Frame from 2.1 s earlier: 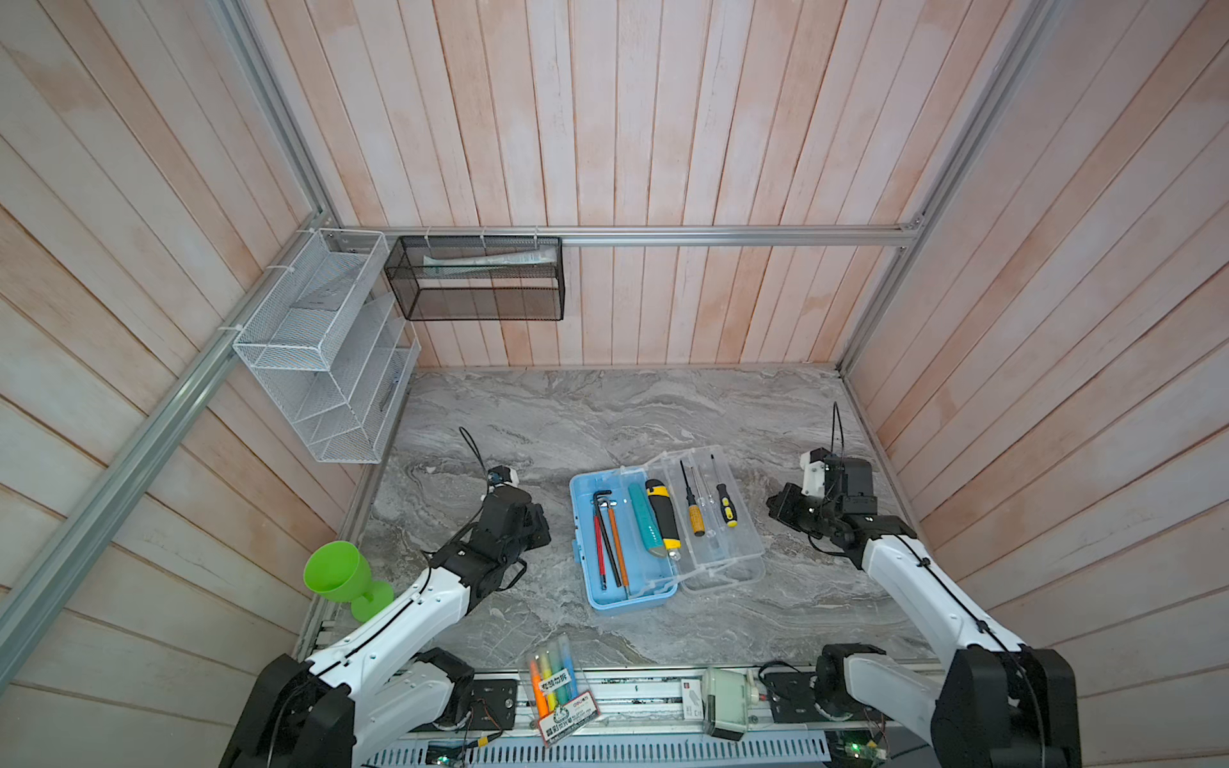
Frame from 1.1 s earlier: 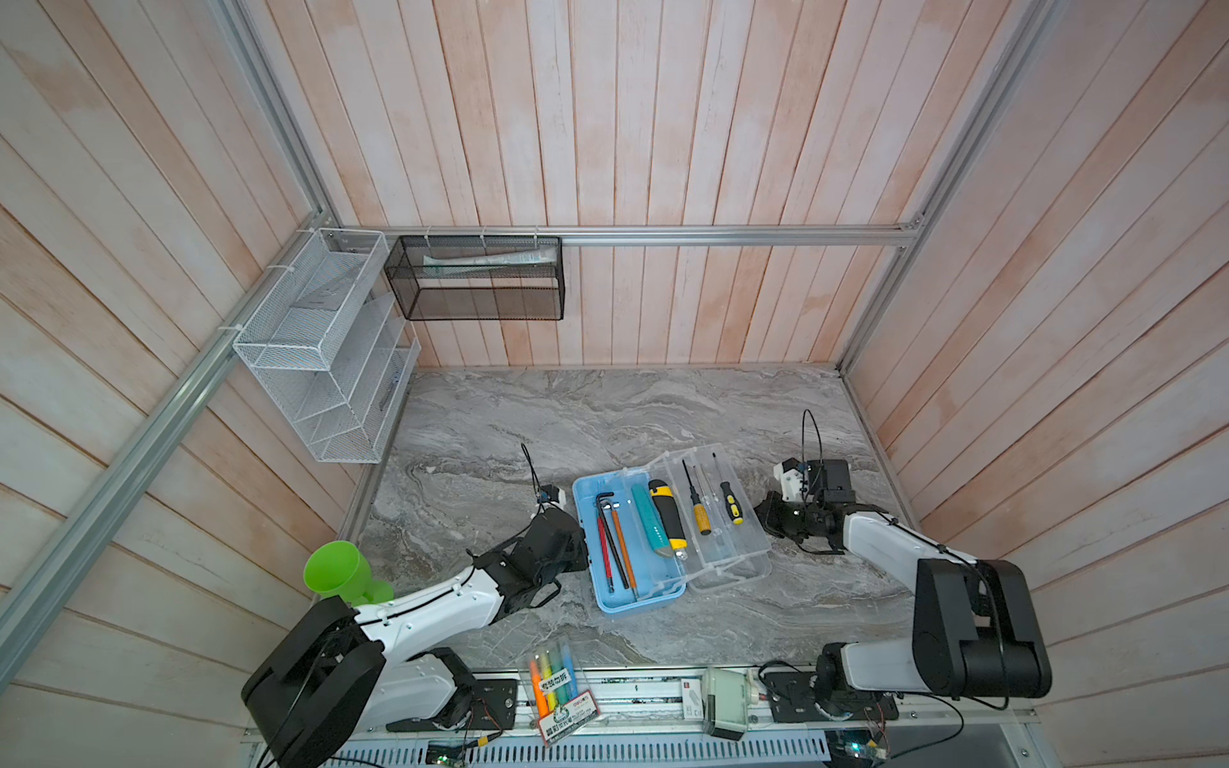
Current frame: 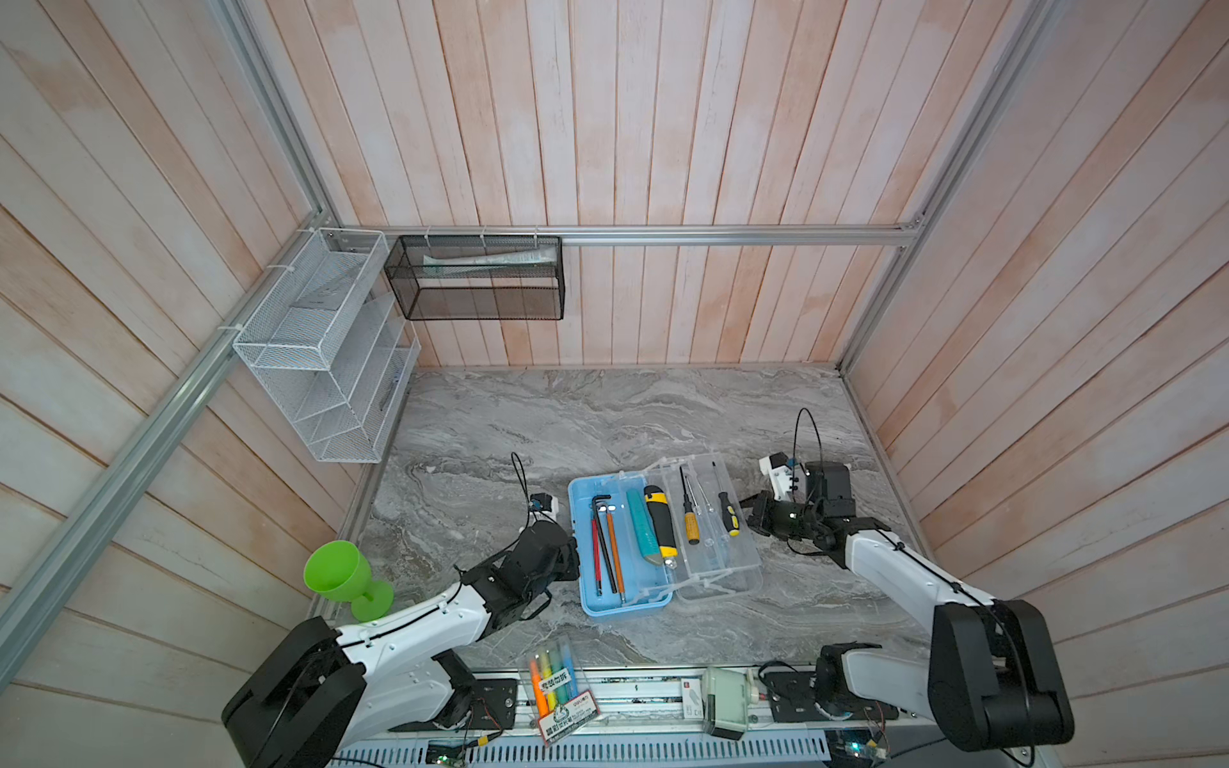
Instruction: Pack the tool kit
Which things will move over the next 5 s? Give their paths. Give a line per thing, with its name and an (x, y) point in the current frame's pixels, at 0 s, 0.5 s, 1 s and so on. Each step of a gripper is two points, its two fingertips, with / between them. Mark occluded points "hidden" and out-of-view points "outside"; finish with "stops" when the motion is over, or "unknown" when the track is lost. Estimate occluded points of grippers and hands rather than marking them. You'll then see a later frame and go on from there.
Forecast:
blue toolbox with clear lid: (663, 536) (663, 536) (663, 536) (662, 535) (661, 534) (654, 531) (641, 530) (627, 535) (617, 541) (614, 543) (627, 540)
left gripper: (572, 541)/(578, 572) (570, 549)/(576, 580) (573, 550)/(577, 581) (574, 551)/(578, 582) (574, 551)/(578, 583) (570, 551)/(575, 584) (563, 551)/(568, 584) (564, 545)/(567, 575) (566, 533)/(564, 559) (593, 532)/(589, 556) (608, 530)/(603, 558)
right gripper: (739, 501)/(747, 518) (751, 497)/(759, 505) (747, 513)/(754, 523) (743, 513)/(749, 523) (735, 506)/(742, 514) (716, 496)/(721, 502) (684, 484)/(686, 490) (642, 483)/(645, 490) (621, 482)/(626, 490) (632, 501)/(639, 509) (636, 501)/(642, 508)

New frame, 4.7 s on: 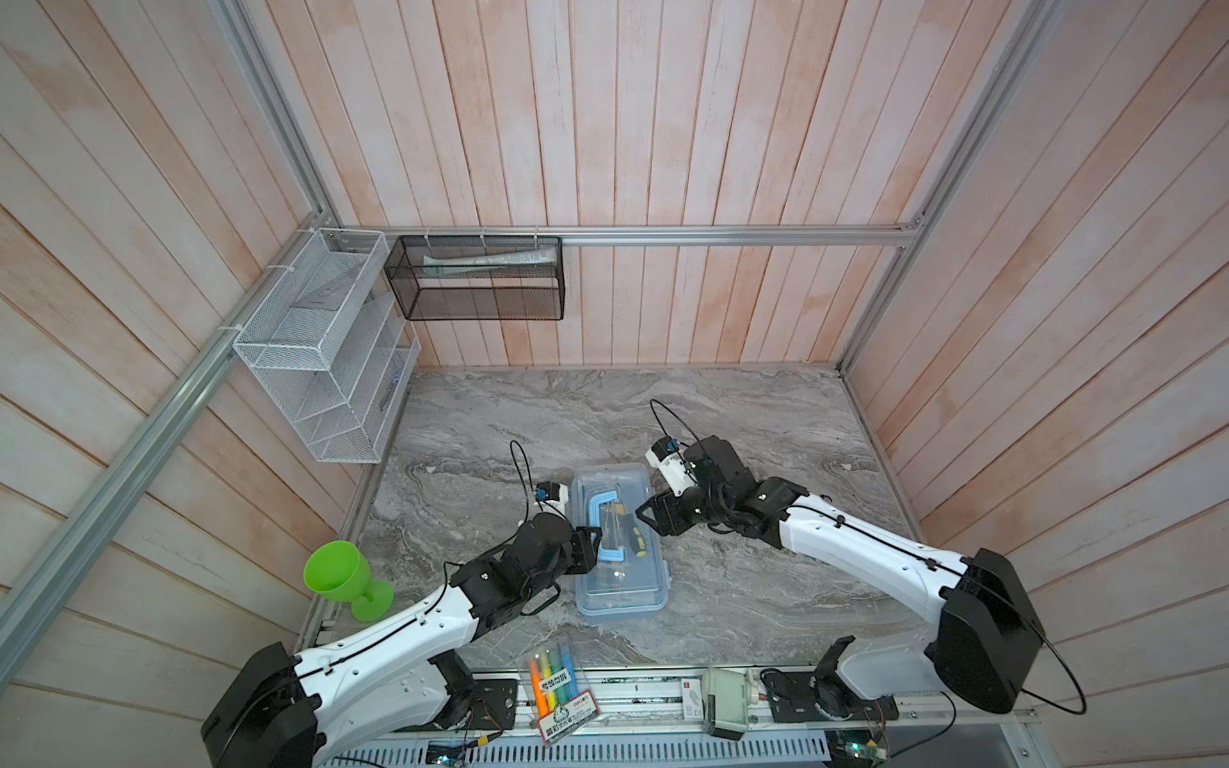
blue toolbox with clear lid: (618, 543) (634, 537) (646, 533) (651, 532) stops
left gripper: (601, 530)/(595, 555) (613, 530)/(609, 559) (626, 524)/(624, 554) (596, 546)/(598, 575) (594, 566)/(593, 598) (612, 567)/(608, 601) (615, 562)/(613, 596) (604, 547)/(608, 576) (600, 537)/(605, 562) (611, 540)/(611, 565) (612, 540)/(611, 566)
right gripper: (634, 509)/(641, 516) (637, 495)/(643, 503) (645, 485)/(651, 493) (644, 488)/(650, 495) (646, 495)/(652, 503) (650, 497)/(656, 505) stops

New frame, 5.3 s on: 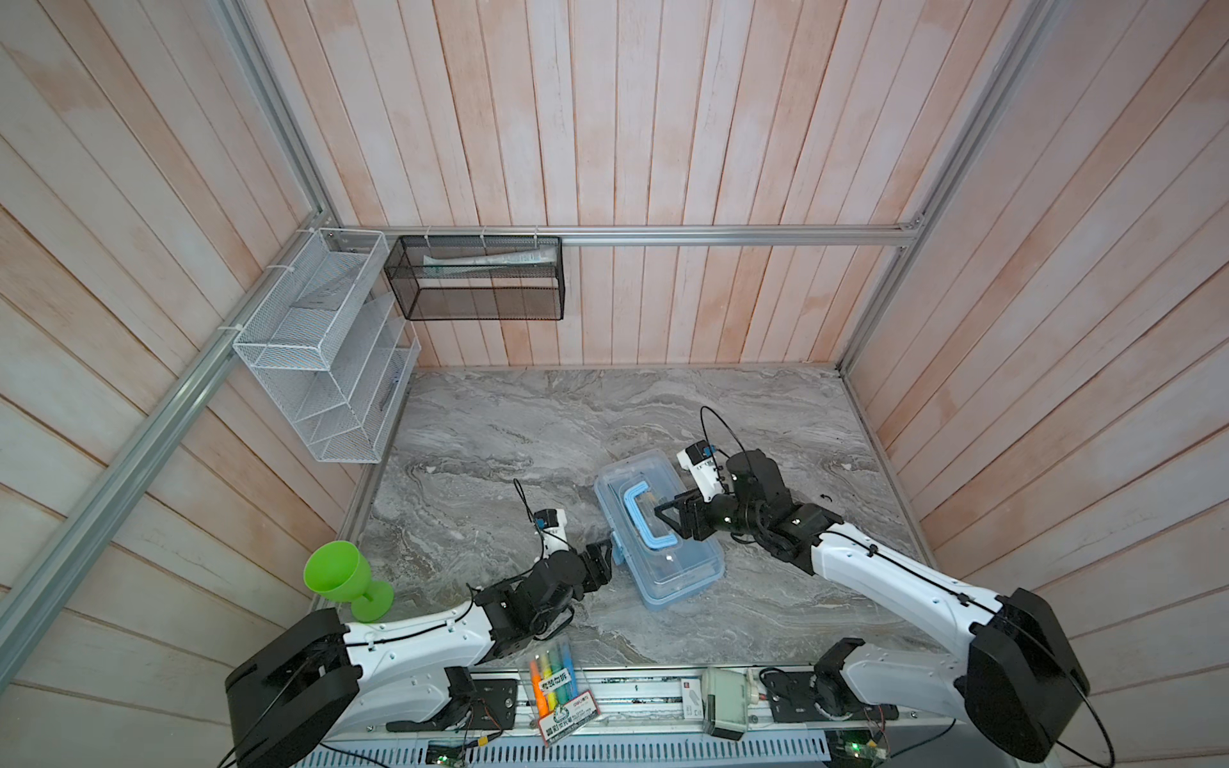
left gripper: (613, 540)/(611, 566) (622, 570)/(616, 611) (626, 564)/(622, 601) (616, 556)/(620, 591) (607, 550)/(614, 582) (611, 544)/(611, 569) (608, 540)/(605, 562) (608, 540)/(604, 561) (611, 539)/(606, 561) (616, 537)/(610, 560) (619, 532)/(613, 556)

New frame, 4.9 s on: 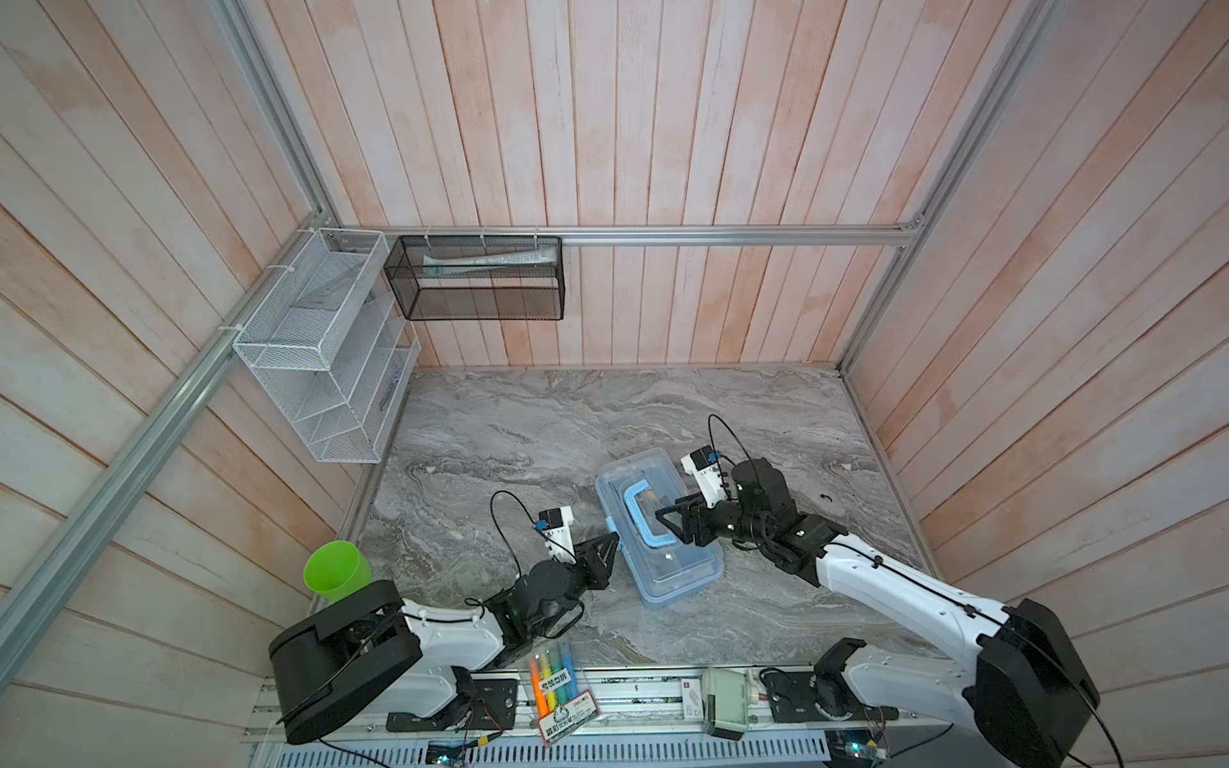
left gripper: (618, 534)/(613, 557) (620, 524)/(616, 549) (624, 528)/(622, 555) (628, 540)/(623, 567) (618, 536)/(615, 565) (608, 531)/(607, 561) (622, 530)/(620, 559) (623, 531)/(620, 560) (612, 537)/(611, 567) (601, 543)/(601, 574) (611, 555)/(611, 585)

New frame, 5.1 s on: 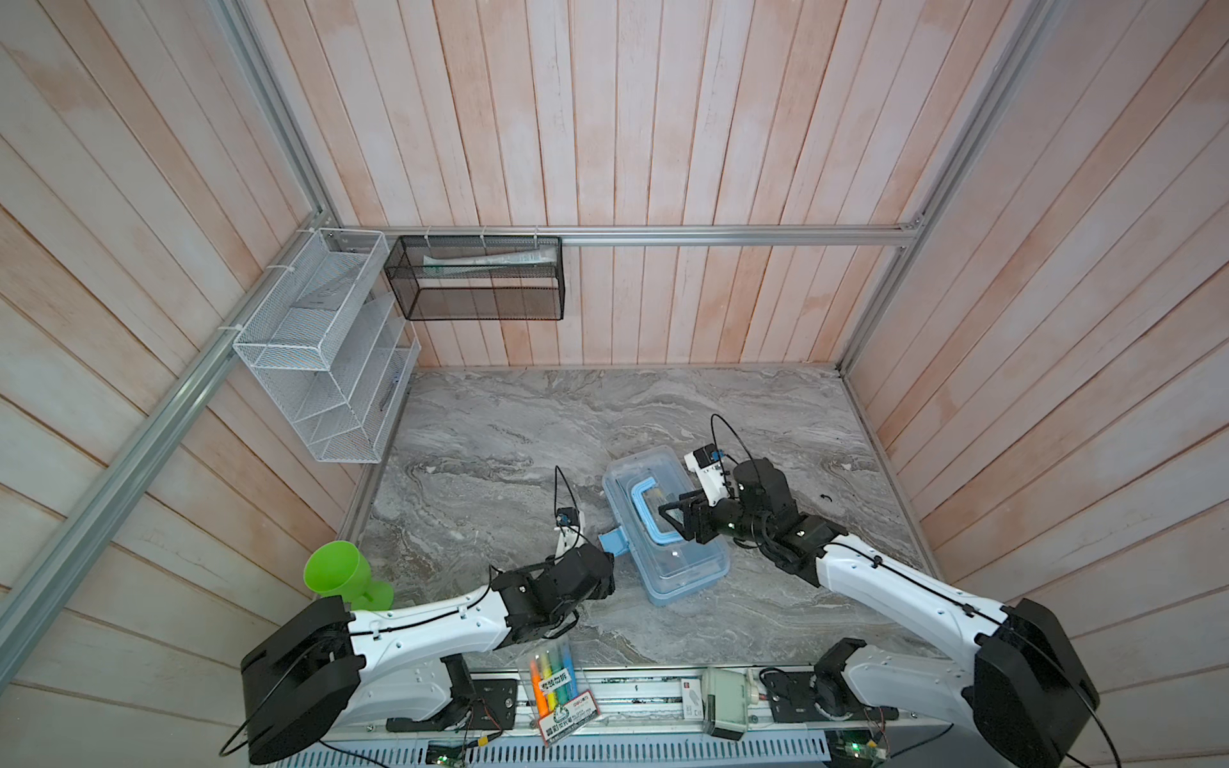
left gripper: (613, 557)/(613, 588) (624, 563)/(624, 593) (636, 561)/(636, 589) (634, 557)/(638, 586) (621, 547)/(626, 581) (614, 535)/(616, 567) (615, 530)/(614, 558) (620, 529)/(618, 557) stops

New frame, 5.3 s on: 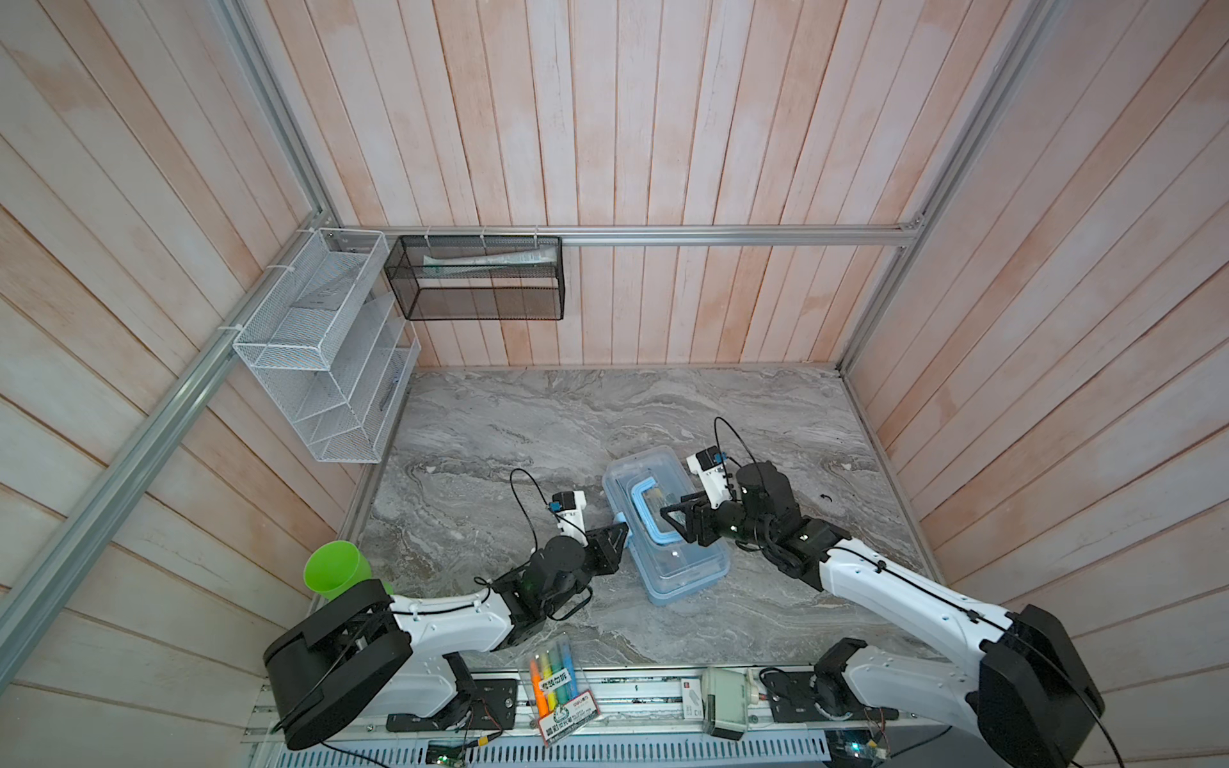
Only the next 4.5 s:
left gripper: (626, 524)/(622, 549) (629, 528)/(625, 555) (631, 531)/(627, 561) (628, 532)/(627, 562) (624, 539)/(624, 568) (635, 543)/(632, 574) (628, 564)/(627, 598) (635, 560)/(632, 600) (634, 556)/(632, 595) (622, 550)/(623, 586)

